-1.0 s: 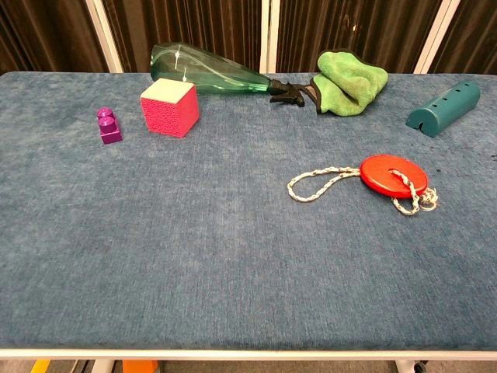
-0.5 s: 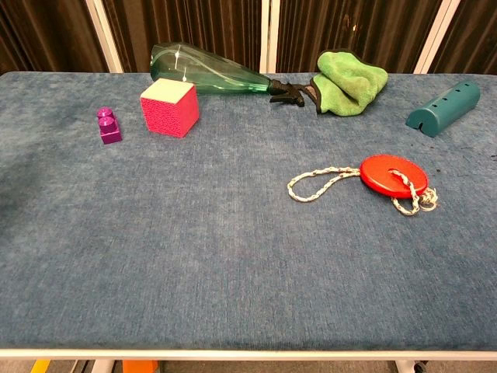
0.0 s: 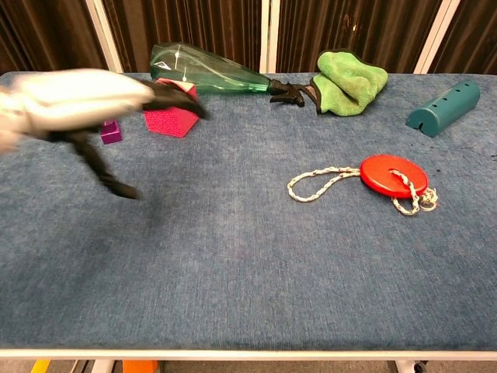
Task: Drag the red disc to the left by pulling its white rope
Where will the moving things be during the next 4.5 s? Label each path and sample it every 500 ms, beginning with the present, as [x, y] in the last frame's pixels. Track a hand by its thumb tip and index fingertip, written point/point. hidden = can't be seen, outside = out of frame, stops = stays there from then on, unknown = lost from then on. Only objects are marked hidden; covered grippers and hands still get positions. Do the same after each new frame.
red disc: [394, 176] [394, 176] [394, 176] [392, 176] [381, 176] [357, 178] [120, 182] [53, 183] stops
white rope: [367, 188] [367, 188] [367, 188] [358, 187] [324, 189] [255, 159] [57, 161] [21, 164] [22, 159] [19, 169]
five-fingered robot hand: [138, 195]/[207, 116] [226, 231]/[293, 165] [252, 246]/[313, 191] [241, 235]/[301, 182] [210, 222]/[277, 168] [161, 156]/[181, 115] outside outside outside outside

